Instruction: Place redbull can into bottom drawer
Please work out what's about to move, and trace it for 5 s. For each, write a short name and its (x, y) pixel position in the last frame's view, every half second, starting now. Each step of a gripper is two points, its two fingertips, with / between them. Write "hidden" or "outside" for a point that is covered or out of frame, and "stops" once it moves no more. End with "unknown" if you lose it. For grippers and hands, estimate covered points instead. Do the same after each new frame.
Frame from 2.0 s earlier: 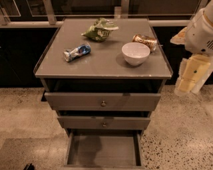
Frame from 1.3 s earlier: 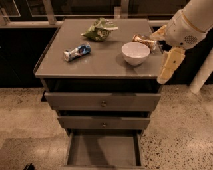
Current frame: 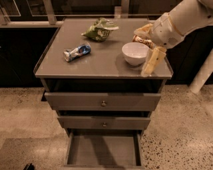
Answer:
blue and silver Red Bull can: (77, 52) (77, 52) (77, 52) (77, 52) (77, 52) (77, 52) (77, 52) (77, 52) (77, 52) (76, 52) (73, 52)
robot gripper with yellow fingers: (144, 75)/(134, 32) (129, 68)/(119, 27) (117, 63)/(106, 25) (109, 60)/(97, 24) (104, 60)/(91, 24) (105, 61)/(93, 25) (100, 60)/(88, 25) (95, 60)/(83, 26) (90, 61)/(79, 31) (84, 65)/(76, 38) (80, 62)/(76, 43)

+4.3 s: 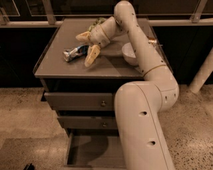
blue and silver Red Bull can: (77, 52) (74, 52) (71, 54) (74, 53) (77, 52) (80, 49) (85, 42) (87, 50) (87, 52) (89, 56) (94, 65)
robot gripper with yellow fingers: (87, 65)/(76, 37) (81, 64)/(76, 41) (78, 59)/(76, 48) (81, 58)/(79, 47) (84, 56)/(82, 46) (87, 54)/(86, 43) (93, 49)/(92, 37) (94, 57)/(93, 44) (94, 59)/(93, 46) (95, 65)/(96, 52) (98, 75)/(101, 62)

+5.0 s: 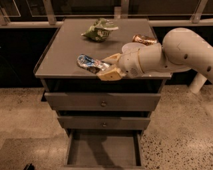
blue and silver Red Bull can: (94, 65) (98, 76) (102, 88) (105, 98) (105, 105) (103, 111) (103, 127) (101, 136) (101, 139) (104, 142) (111, 147)
robot gripper with yellow fingers: (98, 75)/(101, 62) (100, 87)/(104, 74) (103, 98)/(108, 87) (104, 108)/(110, 97) (104, 115)/(110, 104) (103, 121)/(109, 111) (102, 137)/(108, 128) (101, 145)/(107, 137) (101, 148)/(107, 141) (104, 151)/(109, 144) (111, 155)/(116, 149)

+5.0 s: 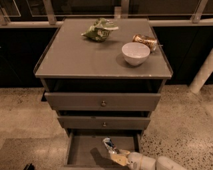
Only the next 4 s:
blue and silver Red Bull can: (111, 147) (114, 149) (115, 149) (116, 147) (116, 145) (116, 145) (117, 144) (116, 145) (115, 145)
robot gripper with yellow fingers: (111, 155)/(116, 149) (114, 158)/(119, 152) (115, 157)/(120, 152) (116, 154)/(121, 149) (117, 151)/(121, 147) (117, 150)/(122, 146) (118, 150)/(122, 146) (117, 150)/(121, 147) (116, 151)/(120, 147)

